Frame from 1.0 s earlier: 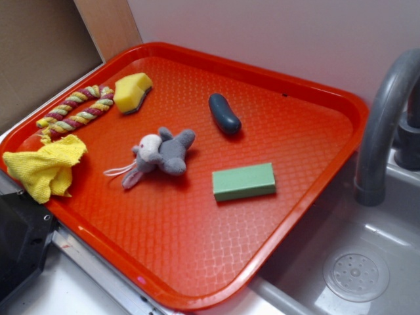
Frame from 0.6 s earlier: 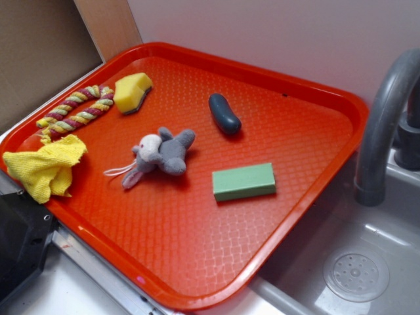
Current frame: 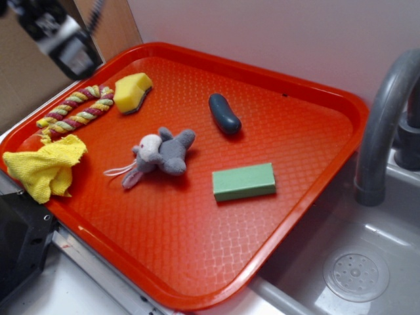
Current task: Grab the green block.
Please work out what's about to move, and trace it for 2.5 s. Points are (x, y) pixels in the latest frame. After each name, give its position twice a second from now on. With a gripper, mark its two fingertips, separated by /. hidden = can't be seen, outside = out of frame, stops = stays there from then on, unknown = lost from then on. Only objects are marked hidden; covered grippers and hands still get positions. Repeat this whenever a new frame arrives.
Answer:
green block: (243, 182) (243, 182) (243, 182) (244, 182) (249, 180) (215, 171)
robot's right gripper: (72, 29)/(97, 53) (175, 86)/(200, 125) (220, 137)/(243, 178) (227, 162)/(246, 203) (245, 169)/(257, 201) (202, 136)/(219, 163)

